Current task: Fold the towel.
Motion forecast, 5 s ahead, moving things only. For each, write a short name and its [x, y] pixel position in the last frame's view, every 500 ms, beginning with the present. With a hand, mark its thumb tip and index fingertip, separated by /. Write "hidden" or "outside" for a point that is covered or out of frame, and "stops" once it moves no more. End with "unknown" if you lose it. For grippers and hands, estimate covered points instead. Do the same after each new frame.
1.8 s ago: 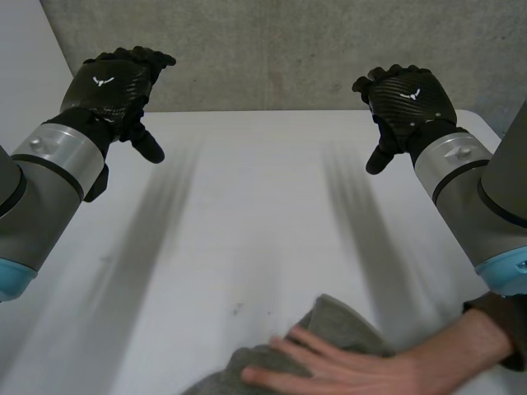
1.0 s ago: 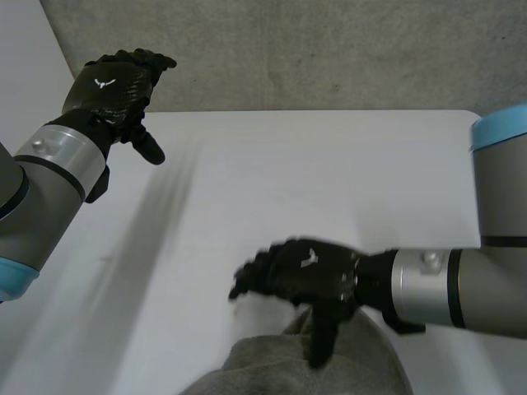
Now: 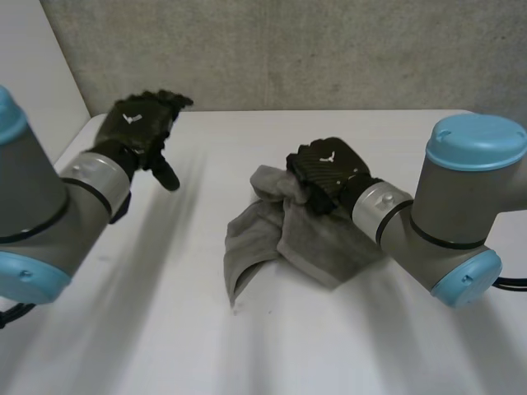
gray towel: [296, 232] [302, 239] [289, 224] [276, 213] [278, 221] [272, 221] [266, 212] [273, 186] [288, 198] [296, 214] [296, 214]
left robot hand: [174, 187]/[192, 103] [232, 237]/[254, 168] [225, 210]/[245, 158] [209, 189]/[225, 151] [200, 218]/[213, 182] [192, 211]/[208, 173] [193, 200]/[211, 158] [223, 201]/[240, 158] [237, 211]/[260, 156] [213, 216]/[244, 162] [195, 209]/[226, 167]
right robot hand: [317, 210]/[291, 169] [314, 228]/[283, 188] [328, 207]/[297, 153] [350, 198]/[321, 132] [358, 241]/[339, 191] [340, 232]/[324, 206] [363, 190]/[340, 159] [373, 152]/[353, 119] [392, 160]/[370, 117] [386, 223]/[362, 172] [372, 262]/[349, 211]

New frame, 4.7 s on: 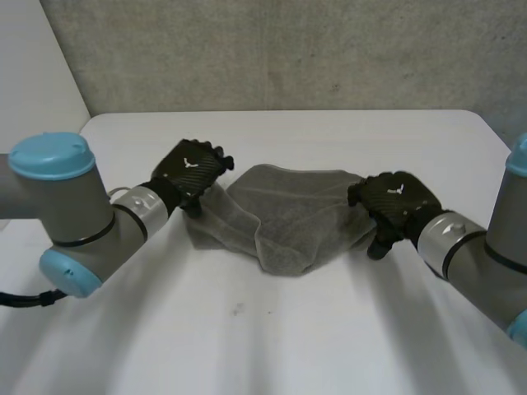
gray towel: [296, 214] [296, 214] [296, 214] [296, 214] [296, 214] [296, 214] [293, 213] [290, 218] [306, 218] [309, 263] [303, 263]
left robot hand: [196, 214]/[231, 166] [194, 206]/[222, 168] [191, 197]/[214, 170] [176, 194]/[202, 165] [178, 203]/[205, 174] [197, 222]/[223, 197] [178, 218]/[207, 184] [167, 221]/[200, 171] [161, 240]/[196, 185] [208, 263]/[234, 224] [189, 217]/[214, 169]
right robot hand: [375, 254]/[352, 202] [370, 267]/[347, 217] [366, 281]/[342, 231] [365, 281]/[341, 232] [365, 282]/[340, 233] [366, 283]/[341, 233] [358, 280]/[335, 235] [333, 277]/[316, 247] [387, 183]/[366, 160] [396, 224]/[373, 187] [367, 290]/[343, 223]

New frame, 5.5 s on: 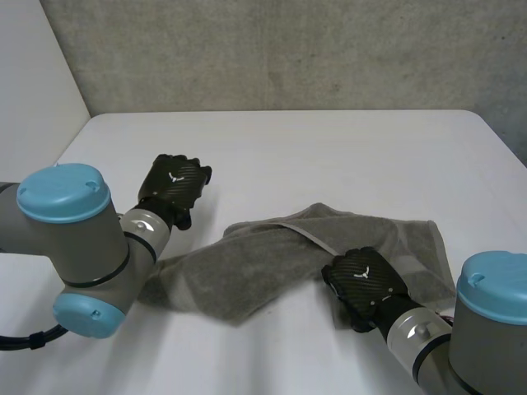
gray towel: [303, 263] [301, 262] [304, 262] [306, 262] [306, 262] [306, 262] [319, 191] [310, 181] [293, 191] [280, 199] [278, 199]
left robot hand: [184, 226]/[207, 180] [192, 240]/[217, 195] [206, 251]/[230, 207] [208, 263]/[226, 238] [198, 251]/[220, 220] [198, 261]/[218, 234] [186, 156]/[194, 123] [169, 156]/[178, 122] [153, 190]/[164, 156] [138, 216]/[152, 182] [129, 214]/[144, 179]
right robot hand: [358, 327]/[331, 286] [428, 263]/[409, 230] [482, 252]/[464, 227] [502, 249]/[483, 228] [505, 245]/[486, 223] [503, 248]/[484, 226] [504, 132]/[485, 101] [478, 157]/[457, 117] [445, 224]/[420, 176] [412, 279]/[388, 225] [391, 278]/[378, 234]

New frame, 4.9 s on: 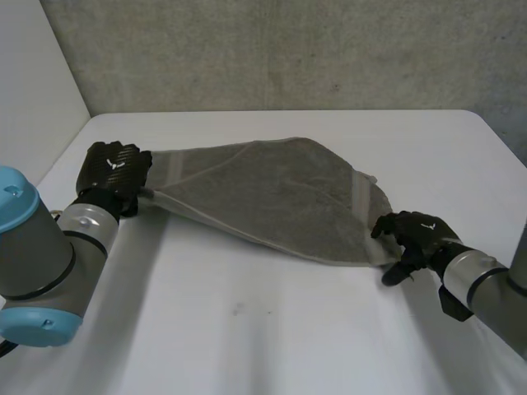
gray towel: [278, 199] [277, 199] [268, 199] [268, 202] [268, 206] [272, 199] [276, 216] [278, 132] [276, 143] [292, 255] [290, 235]
left robot hand: [131, 213]/[146, 179] [123, 216]/[137, 183] [103, 207]/[114, 177] [128, 236]/[141, 206] [141, 273]/[158, 244] [114, 255]/[130, 229] [84, 203]/[105, 169] [111, 72]/[128, 41] [122, 150]/[134, 119] [98, 304]/[128, 267] [138, 210]/[155, 183]
right robot hand: [388, 281]/[375, 235] [402, 267]/[390, 230] [401, 270]/[390, 244] [424, 248]/[410, 220] [445, 230]/[429, 202] [457, 240]/[434, 210] [502, 192]/[473, 160] [478, 67]/[461, 35] [442, 159]/[422, 130] [504, 313]/[457, 281] [443, 216]/[426, 194]

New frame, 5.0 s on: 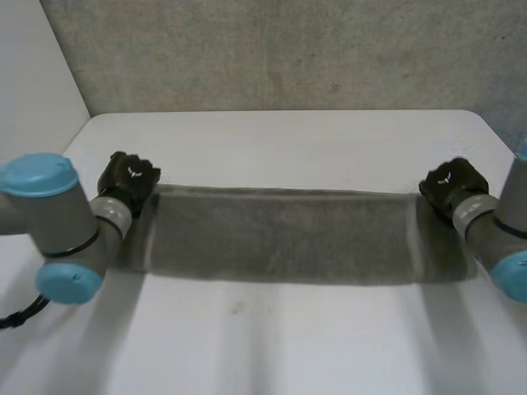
gray towel: [290, 235] [290, 229] [290, 229] [323, 234] [324, 234] [306, 234] [306, 234] [306, 234] [304, 234] [287, 236] [271, 239]
left robot hand: [138, 210]/[155, 183] [160, 199]/[178, 153] [154, 217]/[173, 152] [151, 227]/[170, 153] [147, 223]/[165, 148] [142, 219]/[159, 144] [143, 221]/[161, 147] [144, 224]/[162, 150] [145, 225]/[163, 151] [143, 224]/[161, 150] [159, 221]/[177, 142]
right robot hand: [443, 216]/[426, 194] [426, 208]/[410, 174] [448, 248]/[428, 214] [499, 244]/[481, 207] [375, 227]/[344, 184] [242, 270]/[202, 232] [311, 243]/[290, 209] [350, 220]/[340, 190] [343, 204]/[333, 175] [266, 234]/[245, 196] [262, 256]/[235, 196]

